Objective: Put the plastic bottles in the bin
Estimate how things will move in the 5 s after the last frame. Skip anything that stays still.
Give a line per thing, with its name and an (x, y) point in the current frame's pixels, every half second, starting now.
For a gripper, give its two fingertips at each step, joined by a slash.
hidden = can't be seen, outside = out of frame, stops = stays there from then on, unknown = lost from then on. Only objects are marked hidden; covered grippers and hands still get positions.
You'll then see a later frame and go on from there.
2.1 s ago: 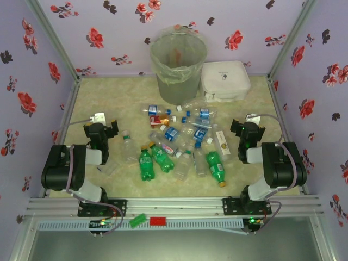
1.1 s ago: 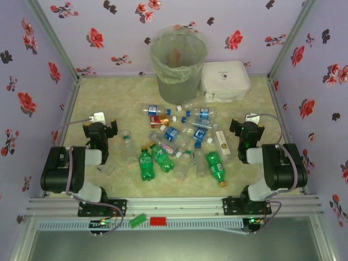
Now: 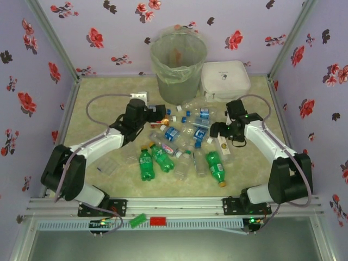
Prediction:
clear bottle with cream label: (222, 144) (223, 144) (224, 144) (224, 130) (219, 84) (195, 40) (176, 41) (172, 55) hidden hidden hidden
robot's left gripper: (144, 107)/(162, 106) (143, 109)/(161, 108) (138, 111)/(156, 109) (131, 109)/(149, 106) (114, 112)/(132, 106) (114, 125)/(131, 118) (112, 126)/(129, 119) (111, 126)/(128, 119) (112, 126)/(129, 119) (112, 126)/(129, 118) (113, 134)/(131, 127)
robot's right gripper: (214, 134)/(232, 137) (215, 145)/(230, 147) (216, 146)/(227, 147) (218, 141)/(228, 142) (212, 86)/(222, 89) (188, 36)/(197, 39) (168, 43)/(177, 44) (163, 45)/(177, 44) (160, 43)/(179, 40) (181, 55)/(202, 52) (205, 99)/(225, 100)

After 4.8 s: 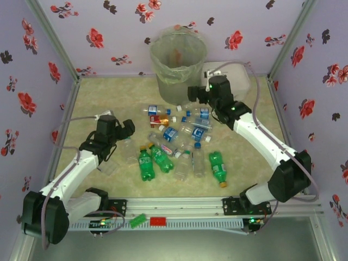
clear bottle with green neck band: (129, 148) (129, 148) (129, 148) (128, 147) (126, 146) (131, 100) (142, 59) (163, 35) (178, 42) (179, 46) hidden
robot's left gripper: (112, 131)/(129, 124) (119, 143)/(136, 136) (121, 153)/(139, 146) (123, 153)/(137, 147) (121, 148)/(130, 144) (119, 114)/(128, 110) (139, 60)/(149, 59) (160, 35)/(169, 35) (176, 45)/(184, 45) (172, 46)/(188, 45) (170, 45)/(186, 45)
robot's right gripper: (193, 88)/(214, 86) (215, 102)/(235, 107) (211, 103)/(229, 109) (210, 106)/(228, 112) (211, 106)/(228, 112) (207, 104)/(224, 111) (203, 109)/(220, 114) (201, 115)/(218, 119) (203, 117)/(219, 121) stops

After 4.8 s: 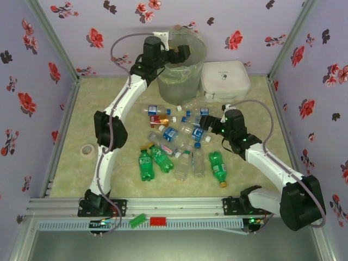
blue-label bottle with white cap: (195, 133) (195, 133) (195, 133) (195, 133) (195, 134) (194, 134) (193, 134) (185, 112) (181, 78) (182, 44) hidden
green soda bottle: (146, 164) (146, 164) (146, 164) (146, 164) (143, 165) (135, 166) stops
green soda bottle: (161, 158) (161, 158) (161, 158) (161, 158) (158, 160) (153, 164) stops
clear bottle with pink lettering: (164, 145) (164, 145) (164, 145) (164, 145) (163, 145) (157, 149) stops
blue-label bottle with white cap: (173, 136) (173, 136) (173, 136) (173, 136) (173, 137) (170, 140) stops
robot's left gripper: (171, 49)/(187, 48) (160, 46)/(177, 47) (142, 101)/(159, 100) (133, 106)/(150, 102) (133, 108)/(150, 104) (133, 108)/(150, 104) (133, 108)/(150, 104) (133, 110)/(150, 106) (132, 111)/(149, 107) (127, 119)/(144, 114) (124, 120)/(141, 116)
robot's right gripper: (204, 118)/(221, 122) (201, 120)/(217, 124) (185, 122)/(202, 121) (184, 134)/(196, 128) (187, 137)/(198, 129) (187, 141)/(197, 132) (188, 139)/(195, 132) (181, 120)/(190, 113) (174, 79)/(184, 75) (176, 40)/(186, 38) (172, 49)/(182, 48)

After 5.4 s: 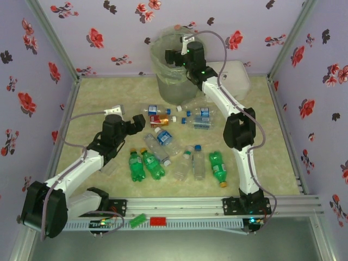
green soda bottle: (136, 166) (136, 166) (136, 166) (136, 166) (136, 166) (135, 165) (134, 161) (133, 123) (146, 81) (163, 59) (176, 42)
robot's left gripper: (123, 121)/(141, 116) (123, 122)/(140, 118) (124, 121)/(141, 116) (124, 145)/(143, 142) (124, 172)/(142, 166) (130, 174)/(144, 171) (129, 171)/(141, 169) (130, 134)/(141, 130) (143, 82)/(155, 81) (161, 43)/(172, 44) (172, 55)/(182, 57)
robot's right gripper: (169, 51)/(185, 50) (170, 46)/(191, 42) (178, 94)/(197, 88) (181, 121)/(199, 118) (176, 116)/(195, 113) (177, 116)/(196, 112) (178, 116)/(196, 112) (178, 117)/(196, 113) (178, 118)/(197, 114) stops

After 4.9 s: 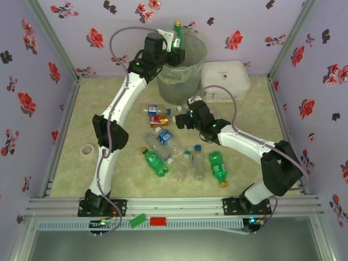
green soda bottle: (218, 169) (218, 169) (218, 169) (218, 169) (218, 169) (218, 169) (217, 169) (209, 138) (202, 107) (191, 71) (182, 41)
robot's left gripper: (172, 50)/(182, 52) (169, 55)/(186, 58) (167, 52)/(185, 54) (153, 77)/(171, 79) (149, 110)/(164, 106) (155, 112)/(169, 107) (155, 111)/(169, 107) (155, 110)/(169, 106) (147, 110)/(161, 104) (141, 110)/(155, 105) (139, 116)/(154, 110)
robot's right gripper: (180, 117)/(199, 114) (182, 121)/(200, 117) (185, 120)/(204, 117) (193, 130)/(213, 128) (208, 149)/(225, 149) (212, 163)/(227, 164) (210, 164)/(223, 165) (211, 160)/(222, 161) (201, 115)/(212, 117) (184, 62)/(194, 63) (175, 30)/(185, 30)

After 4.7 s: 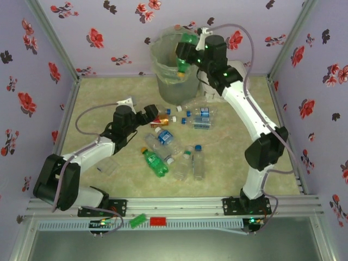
green soda bottle: (185, 53) (180, 39) (176, 57) (175, 87) stops
green soda bottle: (155, 163) (155, 163) (155, 163) (155, 163) (155, 163) (155, 163) (154, 163) (149, 163) (145, 163) (144, 162) (143, 158)
robot's left gripper: (141, 113)/(155, 107) (139, 117)/(153, 111) (139, 121)/(153, 115) (138, 121)/(152, 116) (140, 131)/(157, 127) (138, 155)/(157, 153) (139, 162)/(159, 160) (134, 163)/(154, 163) (135, 162)/(153, 162) (140, 162)/(151, 162) (131, 148)/(143, 147)
robot's right gripper: (179, 45)/(189, 47) (173, 31)/(183, 30) (169, 44)/(180, 44) (166, 40)/(185, 38) (181, 62)/(203, 59) (193, 101)/(213, 102) (189, 103)/(207, 104) stops

